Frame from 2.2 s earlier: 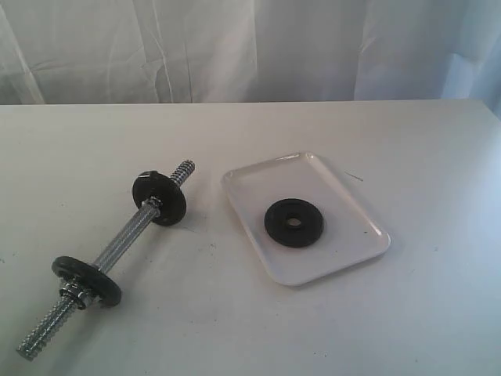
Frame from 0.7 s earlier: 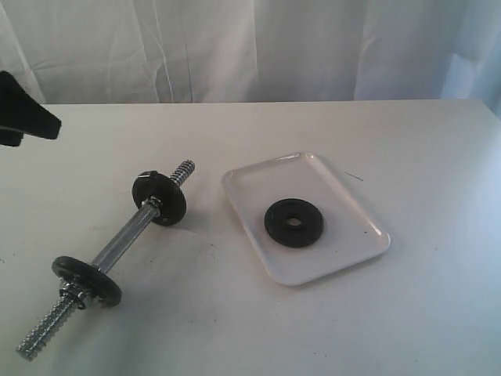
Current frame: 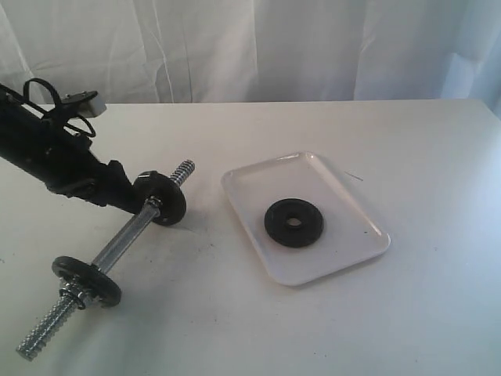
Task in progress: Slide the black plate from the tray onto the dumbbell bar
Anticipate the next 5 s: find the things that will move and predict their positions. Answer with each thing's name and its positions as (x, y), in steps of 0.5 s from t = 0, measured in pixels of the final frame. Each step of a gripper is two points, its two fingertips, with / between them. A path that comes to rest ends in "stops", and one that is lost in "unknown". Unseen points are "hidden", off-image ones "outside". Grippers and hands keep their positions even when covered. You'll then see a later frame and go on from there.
chrome dumbbell bar with weights: (118, 245) (118, 245) (118, 245) (118, 245) (120, 246) (125, 242) (131, 230) (127, 240) (129, 259) stops
robot's left gripper: (104, 203)/(140, 209) (118, 214)/(154, 220) (136, 225)/(172, 234) (137, 233)/(173, 241) (146, 237)/(168, 242) (158, 236)/(173, 241) (161, 200)/(174, 207) (161, 221)/(173, 229) (167, 238)/(178, 247) stops
robot's right gripper: outside outside outside outside outside outside outside outside outside outside (445, 38)/(445, 38)

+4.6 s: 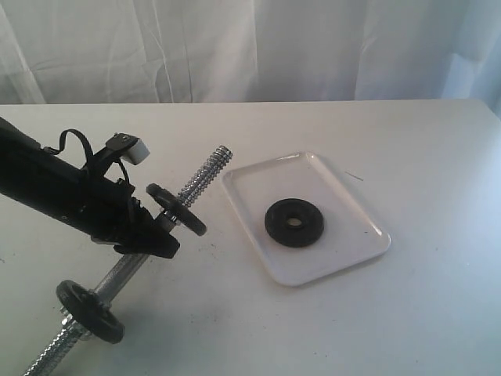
robot's right gripper: outside (405, 52)/(413, 49) (298, 179)/(353, 158) (270, 213)/(314, 176) (260, 199)/(304, 161) (260, 208)/(303, 170) (267, 227)/(305, 188) (266, 226)/(303, 187) (268, 238)/(305, 199) (271, 246)/(308, 207) (276, 252)/(313, 213)

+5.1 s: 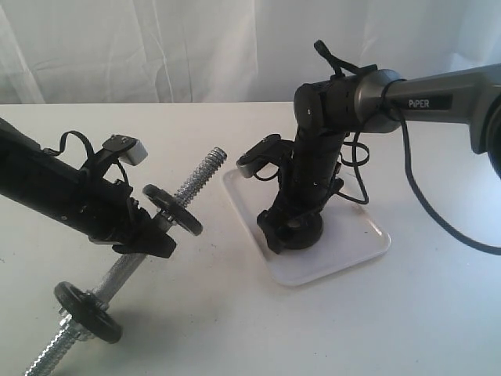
chrome dumbbell bar with weights: (128, 263) (128, 263) (128, 263) (126, 264) (121, 270) stops
black weight plate: (294, 225) (294, 225) (296, 227) (301, 228) (289, 185) (277, 152) (266, 155) (254, 160) (245, 165) (239, 172) (235, 180)
robot's left gripper: (163, 241)/(176, 249) (163, 241)/(176, 249) (163, 241)/(176, 249) (163, 241)/(176, 249) (162, 242)/(174, 251) (155, 253)/(165, 264) (154, 253)/(165, 264) (159, 253)/(168, 265) (164, 252)/(172, 264) stops
robot's right gripper: (274, 250)/(313, 212) (272, 246)/(311, 209) (272, 243)/(310, 210) (282, 255)/(325, 228) (274, 210)/(322, 202) (243, 134)/(288, 154) (237, 149)/(280, 175) (230, 143)/(273, 171) (219, 148)/(262, 176) (207, 159)/(252, 185) (201, 167)/(247, 192)

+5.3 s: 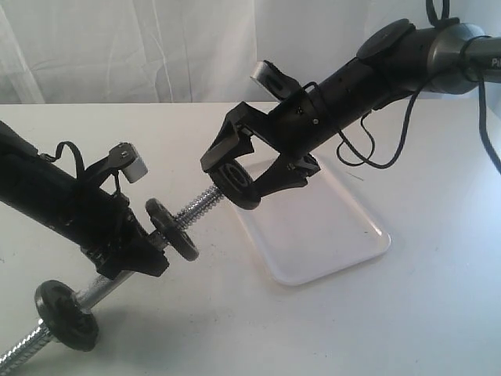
chrome dumbbell bar with weights: (117, 275) (115, 274) (112, 274) (101, 273) (89, 268) (88, 262) (88, 255) (96, 249) (106, 244) (111, 240) (110, 235)
black weight plate: (234, 183) (235, 184) (234, 185) (225, 186) (213, 182) (209, 174) (205, 164) (196, 175) (186, 190) (183, 188) (176, 192)
robot's left gripper: (163, 254)/(170, 269) (164, 253)/(169, 271) (167, 250)/(169, 271) (153, 247)/(151, 275) (142, 242)/(137, 274) (140, 237)/(134, 269) (140, 229)/(136, 261) (142, 222)/(139, 254) (155, 221)/(147, 254) (161, 214)/(155, 246) (152, 249)/(140, 277)
robot's right gripper: (201, 172)/(248, 196) (202, 174)/(247, 196) (201, 175)/(246, 195) (187, 172)/(230, 195) (174, 164)/(215, 192) (170, 154)/(210, 184) (167, 144)/(206, 176) (172, 150)/(209, 173) (160, 185)/(194, 193) (158, 186)/(190, 188) (113, 63)/(149, 102)

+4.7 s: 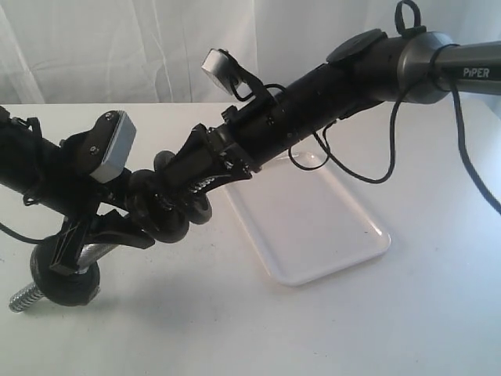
chrome dumbbell bar with weights: (111, 240) (110, 232) (109, 224) (106, 211) (111, 190) (142, 206) (165, 221) (169, 222) (179, 228) (183, 230) (187, 231)
black weight plate: (182, 188) (172, 194) (162, 200) (154, 185) (147, 136) (155, 144) (159, 162) (154, 171) (163, 182) (167, 184) (171, 185)
robot's left gripper: (161, 214)/(155, 246) (129, 262)/(113, 289) (139, 232)/(128, 258) (141, 183)/(143, 207) (131, 152)/(148, 165) (137, 162)/(158, 154) (153, 187)/(173, 176) (162, 205)/(180, 191) (169, 209)/(186, 195) (175, 210)/(193, 196) (179, 211)/(196, 196)
robot's right gripper: (157, 187)/(189, 188) (121, 48)/(156, 86) (197, 88)/(197, 88) (199, 89)/(199, 89) (226, 87)/(226, 87) (289, 83)/(289, 83) (292, 87)/(292, 87) (293, 95)/(293, 95) stops

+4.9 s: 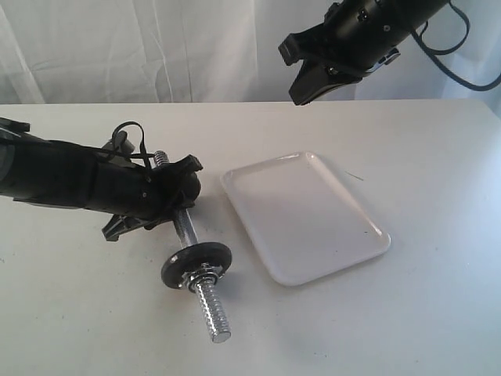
chrome dumbbell bar with weights: (186, 230) (193, 233) (197, 233) (217, 229) (225, 227) stops
black weight plate: (170, 185) (176, 187) (183, 186) (218, 177) (233, 174) stops
white rectangular tray: (305, 219) (305, 219) (306, 219) (317, 219) (322, 220) stops
robot's left gripper: (178, 211)/(195, 196) (184, 213)/(201, 196) (187, 213)/(203, 197) (205, 192)/(228, 165) (214, 187)/(217, 185) (196, 204)/(198, 202) (154, 188)/(157, 187) (116, 101)/(120, 101) (118, 277)/(121, 277) (118, 313)/(120, 313) (154, 299)/(156, 299)
robot's right gripper: (293, 99)/(293, 99) (293, 100)/(293, 100) (293, 101)/(294, 101) (294, 103)/(294, 103) (294, 107)/(294, 107) (304, 101)/(304, 101) (329, 72)/(329, 72) (441, 105)/(441, 105) (479, 233)/(479, 233) (470, 240)/(470, 240) (470, 238)/(470, 238)

